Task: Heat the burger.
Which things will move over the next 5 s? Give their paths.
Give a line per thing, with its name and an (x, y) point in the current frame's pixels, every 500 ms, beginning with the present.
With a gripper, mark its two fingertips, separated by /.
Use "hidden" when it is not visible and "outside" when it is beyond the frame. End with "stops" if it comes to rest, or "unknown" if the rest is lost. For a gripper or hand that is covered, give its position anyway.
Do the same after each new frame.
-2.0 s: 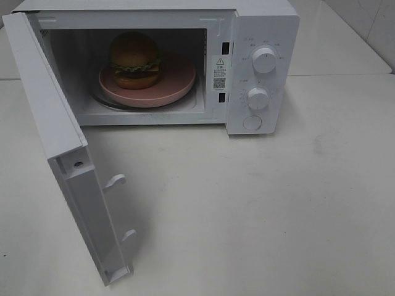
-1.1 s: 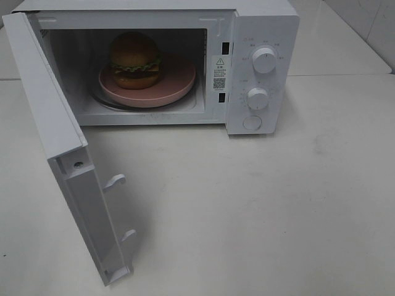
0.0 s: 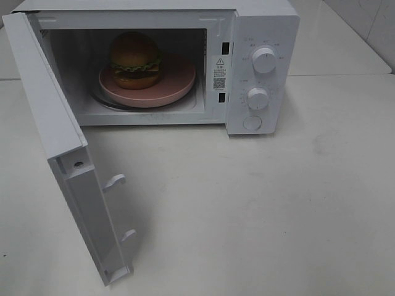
white microwave door: (67, 143) (67, 143) (67, 143) (67, 143) (67, 143) (67, 143) (84, 132) (102, 116) (119, 96) (126, 80) (126, 75)
left gripper: outside outside outside outside outside (25, 109)/(28, 115) (55, 113)/(59, 119) (86, 109)/(90, 114) (116, 81)/(121, 84) (142, 66)/(147, 68) (158, 61)/(163, 63)

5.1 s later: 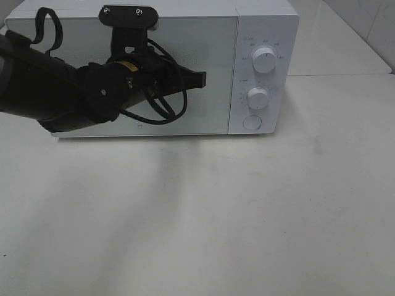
left gripper: (160, 60)/(166, 62) (154, 60)/(159, 62) (149, 113)/(155, 112) (134, 176)/(140, 169) outside outside outside outside outside outside outside

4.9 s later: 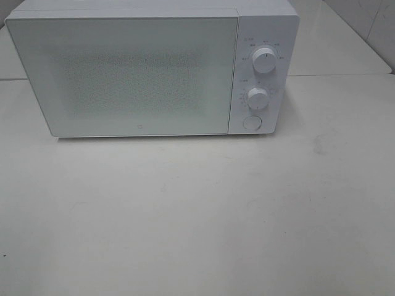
right gripper: outside outside outside outside outside (365, 43)/(393, 38) (327, 60)/(383, 57) (290, 89)/(344, 90) (265, 113)/(317, 113) (255, 115)/(306, 115) (252, 101)/(300, 101)

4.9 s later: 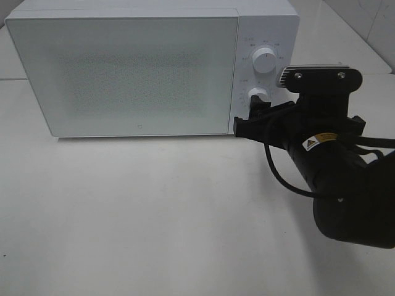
right gripper: (254, 101)/(302, 101) (239, 99)/(284, 99) (237, 88)/(280, 88) (238, 97)/(278, 97) (247, 97)/(268, 97) (247, 97)/(268, 98) (247, 96)/(268, 99) (249, 92)/(266, 104) (254, 89)/(261, 107) (259, 88)/(256, 108) (261, 88)/(253, 108)

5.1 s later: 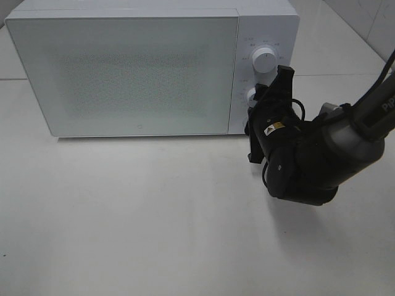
right gripper: (261, 88)/(253, 108) (261, 87)/(253, 111) (260, 85)/(254, 123) (257, 89)/(261, 127) (237, 110)/(249, 133) (236, 155)/(250, 168) (235, 182)/(251, 189) outside outside outside outside

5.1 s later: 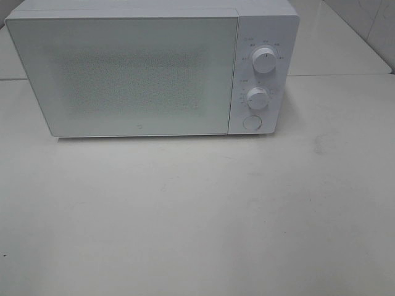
right gripper: outside outside outside outside outside (342, 84)/(348, 84) (306, 104)/(313, 104) (273, 126)/(280, 126) (270, 133)/(276, 134) (279, 129)/(283, 135) (285, 141)/(287, 147)

